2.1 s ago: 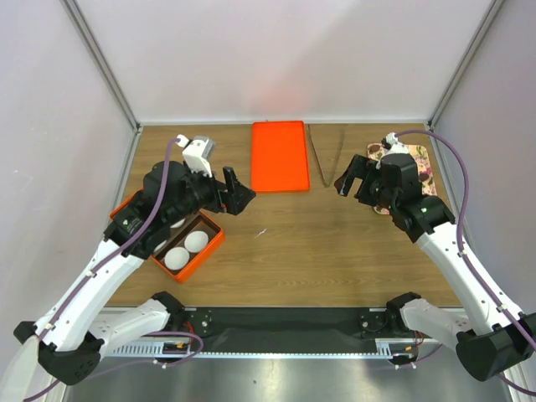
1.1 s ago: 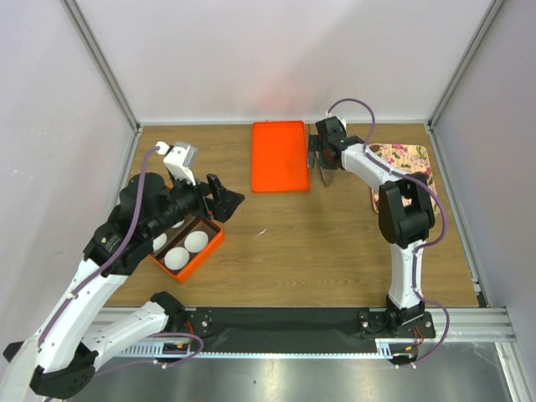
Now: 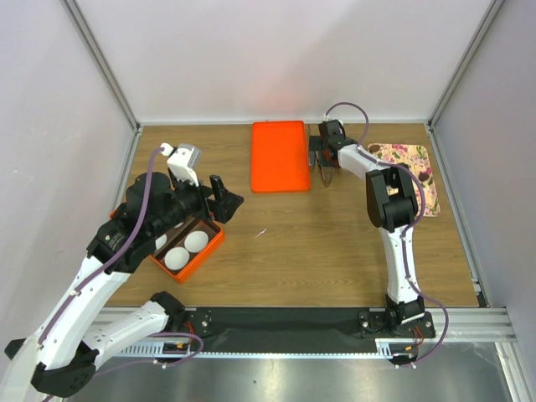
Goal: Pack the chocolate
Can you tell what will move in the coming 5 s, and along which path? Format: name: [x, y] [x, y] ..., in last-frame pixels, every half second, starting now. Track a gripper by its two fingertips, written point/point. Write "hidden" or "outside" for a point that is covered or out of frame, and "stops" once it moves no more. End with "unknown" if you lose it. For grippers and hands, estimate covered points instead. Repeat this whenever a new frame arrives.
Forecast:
metal tongs: [327, 156] [327, 156] [339, 154] [367, 160] [405, 166] [414, 172] [420, 177] [417, 181] [401, 178] [358, 165] [296, 167]
dark chocolate piece: [424, 177] [424, 177] hidden hidden hidden hidden hidden hidden hidden hidden [282, 144]
robot's left gripper: [213, 190]/[241, 197] [214, 190]/[242, 197] [217, 189]/[244, 196] [220, 191]/[247, 199] [223, 199]/[248, 209] [222, 201]/[246, 212] [218, 199]/[244, 208] [215, 199]/[242, 208] [214, 199]/[241, 208] [207, 191]/[236, 199] [172, 163]/[204, 169]
robot's right gripper: [316, 163]/[339, 163] [321, 163]/[339, 163] [333, 164]/[352, 163] [353, 170]/[368, 171] [407, 184]/[420, 189] [416, 185]/[428, 191] [412, 183]/[423, 190] [410, 184]/[421, 191] [409, 187]/[418, 192] [394, 170]/[402, 173] [281, 171]/[288, 170]

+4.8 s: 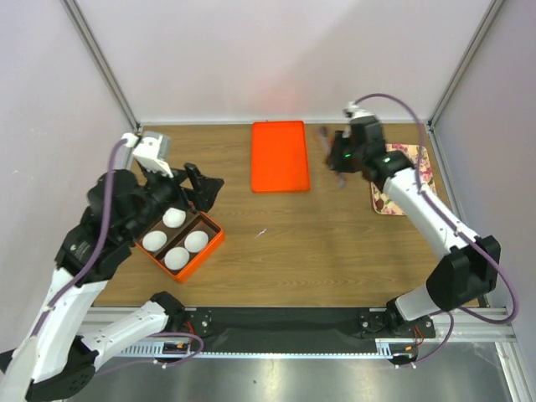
metal tongs: [332, 157] [241, 182] [191, 205] [187, 207] [185, 212] [184, 212] [188, 209] [286, 170] [382, 160] [409, 188] [409, 197]
dark chocolate piece: [323, 131] [220, 162] hidden hidden hidden hidden hidden hidden hidden hidden hidden
robot's left gripper: [189, 172]/[221, 179] [150, 155]/[183, 160] [146, 153]/[179, 156] [146, 157]/[179, 160] [147, 157]/[181, 161] [148, 157]/[181, 161] [148, 158]/[181, 162] [166, 157]/[198, 163] [200, 170]/[230, 177] [202, 175]/[232, 182] [203, 174]/[232, 182]
robot's right gripper: [327, 161]/[336, 162] [234, 193]/[240, 191] [188, 208]/[194, 203] [186, 215]/[191, 210] [186, 220]/[191, 215] [184, 219]/[191, 211] [182, 214]/[188, 207] [265, 164]/[273, 160] [390, 169]/[401, 172] [404, 197]/[416, 204] [401, 199]/[413, 206]

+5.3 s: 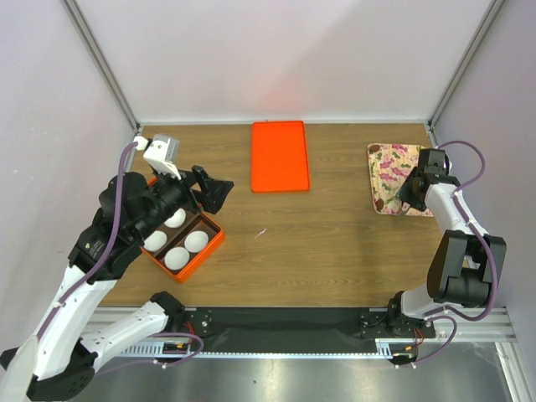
metal tongs: [409, 198] [353, 183] [296, 169] [218, 196] [175, 220] [168, 228] [167, 229] [167, 229] [185, 213] [278, 170] [367, 171]
oval white chocolate: hidden hidden [280, 142] [195, 178] [147, 208] [139, 218] hidden hidden [138, 219] hidden hidden
robot's left gripper: [202, 174]/[231, 182] [200, 169]/[230, 175] [184, 149]/[217, 155] [173, 146]/[207, 151] [170, 151]/[205, 154] [173, 150]/[208, 152] [172, 148]/[208, 151] [173, 148]/[209, 151] [172, 143]/[208, 146] [187, 152]/[220, 157] [219, 191]/[248, 197]
robot's right gripper: [402, 199]/[412, 204] [397, 185]/[406, 190] [294, 174]/[302, 173] [198, 204]/[204, 199] [172, 223]/[177, 217] [167, 233]/[172, 226] [166, 235]/[172, 228] [166, 237]/[173, 228] [171, 228]/[177, 219] [266, 171]/[277, 165] [387, 179]/[399, 182]

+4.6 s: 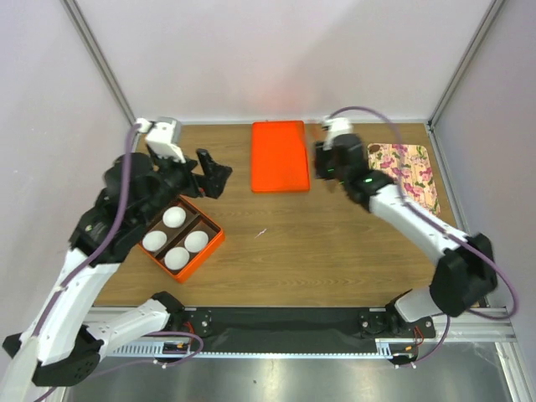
metal tongs: [322, 157] [383, 176] [395, 192] [394, 196] [395, 191] [368, 179] [268, 188] [199, 218] [185, 242] [185, 249] [185, 246]
square white chocolate: hidden hidden hidden hidden hidden [353, 152] [248, 166] [164, 202] [148, 231] [151, 240] [152, 242]
robot's left gripper: [198, 161]/[230, 167] [220, 194]/[249, 200] [219, 192]/[247, 198] [219, 192]/[247, 198] [218, 190]/[247, 196] [204, 164]/[236, 167] [161, 144]/[197, 143] [140, 147]/[175, 143] [145, 150]/[180, 146] stops
robot's right gripper: [314, 164]/[326, 162] [391, 186]/[404, 190] [390, 202]/[402, 206] [388, 203]/[399, 207] [390, 204]/[398, 207] [382, 186]/[390, 188] [259, 192]/[266, 191] [196, 227]/[201, 222] [189, 252]/[193, 246] stops

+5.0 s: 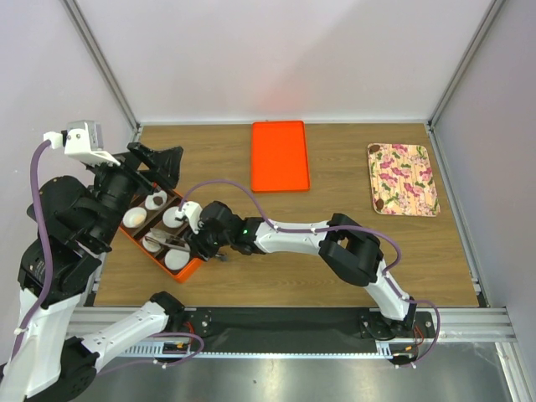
metal tongs: [185, 246] [209, 220] [308, 188] [385, 177] [382, 169] [378, 162] [378, 162] [383, 157] [384, 158] [382, 163] [381, 164]
robot's left gripper: [145, 149]/[180, 145] [150, 146]/[185, 144] [195, 161]/[227, 164] [218, 184]/[246, 188] [219, 184]/[247, 189] [219, 184]/[248, 188] [218, 179]/[247, 184] [214, 180]/[243, 184] stops
robot's right gripper: [191, 255]/[197, 246] [194, 236]/[199, 228] [305, 183]/[314, 180] [382, 189]/[394, 191] [374, 173]/[385, 176] [373, 164]/[384, 167] [374, 165]/[383, 167] [382, 159]/[389, 161] [381, 160]/[391, 163] [378, 167]/[389, 170] [375, 166]/[385, 169]

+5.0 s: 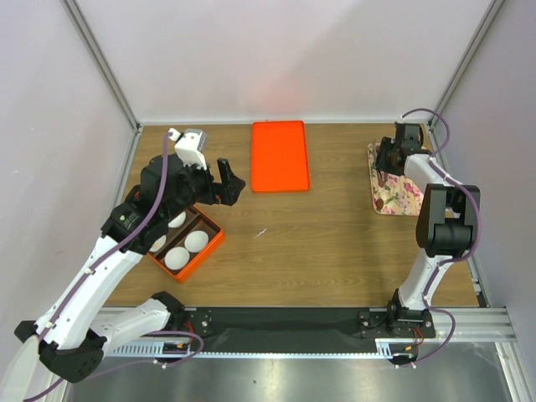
metal tongs: [381, 164] [382, 165] [380, 160] [331, 167] [235, 209] [202, 224] [202, 228] [201, 229] [203, 219] [324, 168] [367, 186]
round brown chocolate: [379, 150] [379, 150] [377, 143] [319, 147] [206, 191] [169, 210] [173, 217] [174, 220] stops
robot's left gripper: [213, 177]/[243, 182] [212, 177]/[242, 181] [208, 166]/[239, 170] [169, 156]/[202, 149] [134, 148]/[168, 136] [136, 152]/[170, 141] [137, 152]/[171, 142] [138, 152]/[171, 142] [156, 150]/[188, 143] [185, 173]/[214, 169] [206, 197]/[231, 195]
robot's right gripper: [375, 166]/[385, 169] [377, 167]/[385, 169] [381, 167]/[388, 169] [325, 157]/[332, 157] [235, 216]/[240, 213] [207, 231]/[212, 226] [208, 236]/[212, 232] [205, 236]/[211, 229] [204, 226]/[210, 220] [309, 172]/[318, 170] [386, 199]/[395, 202]

